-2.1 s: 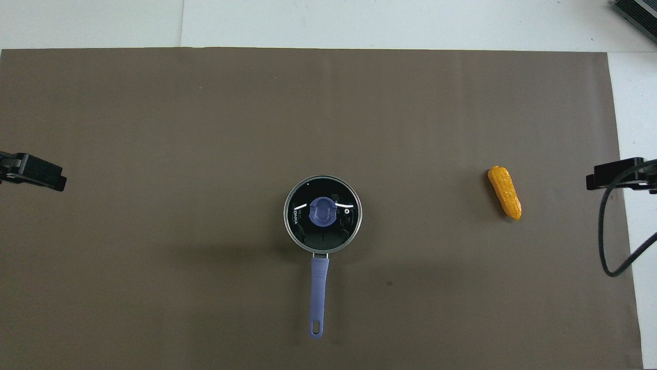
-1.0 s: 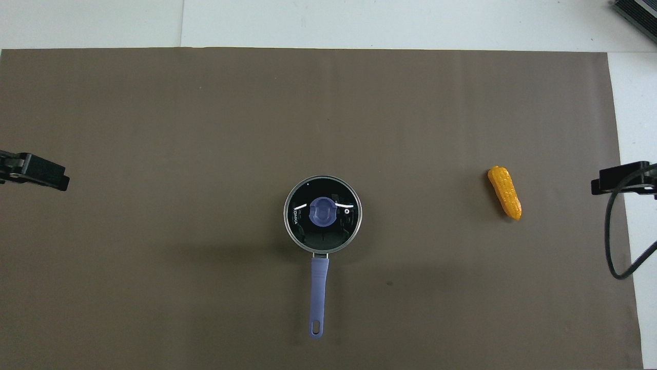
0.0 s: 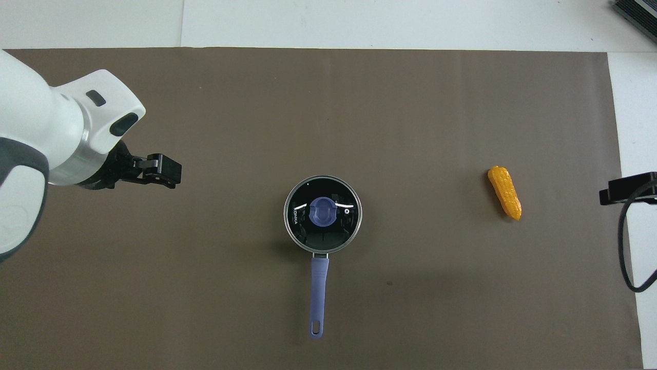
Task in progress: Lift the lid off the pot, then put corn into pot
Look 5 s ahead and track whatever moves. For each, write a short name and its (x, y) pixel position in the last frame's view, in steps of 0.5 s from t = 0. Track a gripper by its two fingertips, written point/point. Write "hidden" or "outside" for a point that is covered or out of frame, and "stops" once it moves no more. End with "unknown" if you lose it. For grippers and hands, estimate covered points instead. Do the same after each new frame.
robot's left gripper: (172, 180)/(115, 181) (225, 172)/(173, 180) (275, 176)/(228, 188) (317, 193)/(274, 200) (334, 198)/(292, 203) (339, 204)/(299, 208) (343, 208)/(302, 212) (338, 208)/(305, 211) (337, 207)/(306, 210) (334, 206)/(308, 208) (332, 198)/(306, 200)
robot's right gripper: outside/(605, 197) outside/(603, 199) outside/(604, 197) (656, 192)/(599, 190) (575, 168)/(531, 172) (539, 158)/(502, 166) (512, 165)/(479, 176) (511, 173)/(480, 184) (506, 178)/(490, 185) stops

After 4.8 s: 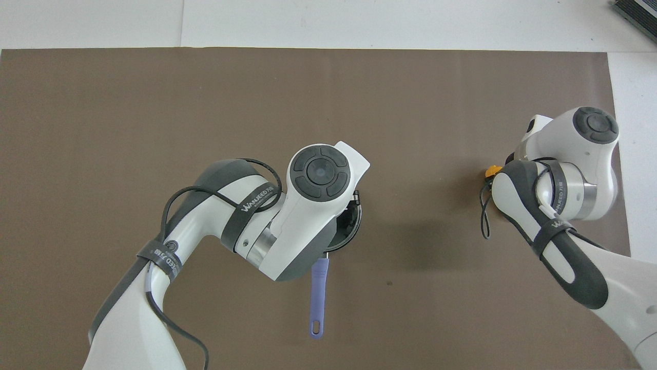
glass lid with blue knob: (320, 210) (309, 195) (272, 175) (214, 156) (166, 160) (135, 175) (118, 186) (120, 192) stops
yellow corn cob: (503, 192) (508, 184) (506, 182) hidden (402, 200) (336, 212) hidden hidden hidden (318, 216) (321, 216)
robot's left gripper: (334, 204)/(308, 207) (328, 188)/(301, 191) (279, 164)/(250, 167) (225, 148)/(195, 149) (174, 150)/(145, 151) (141, 166)/(114, 167) (123, 178)/(97, 178) (123, 186)/(99, 186) (127, 180)/(88, 179) (131, 164)/(90, 162) (137, 163)/(91, 159)
robot's right gripper: (501, 179)/(488, 185) (503, 175)/(490, 181) (515, 163)/(500, 169) (472, 175)/(455, 179) (410, 190)/(391, 191) (349, 206)/(330, 206) (334, 206)/(316, 206) (330, 209)/(314, 209) (330, 207)/(313, 206) (326, 204)/(310, 204) (337, 208)/(312, 208)

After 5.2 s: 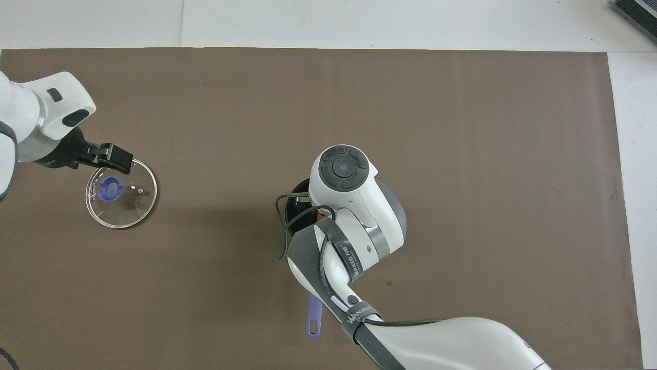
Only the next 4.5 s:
robot's left gripper: (124, 167)/(75, 162) (102, 173)/(47, 168) (86, 180)/(28, 175) (81, 188)/(21, 183) (79, 189)/(19, 184) (81, 179)/(22, 175) stops
robot's right gripper: (341, 208)/(310, 208) (358, 194)/(318, 192) (438, 180)/(391, 179) (551, 181)/(499, 178) (647, 175)/(587, 167) (648, 179)/(587, 176) (651, 188)/(591, 189) stops

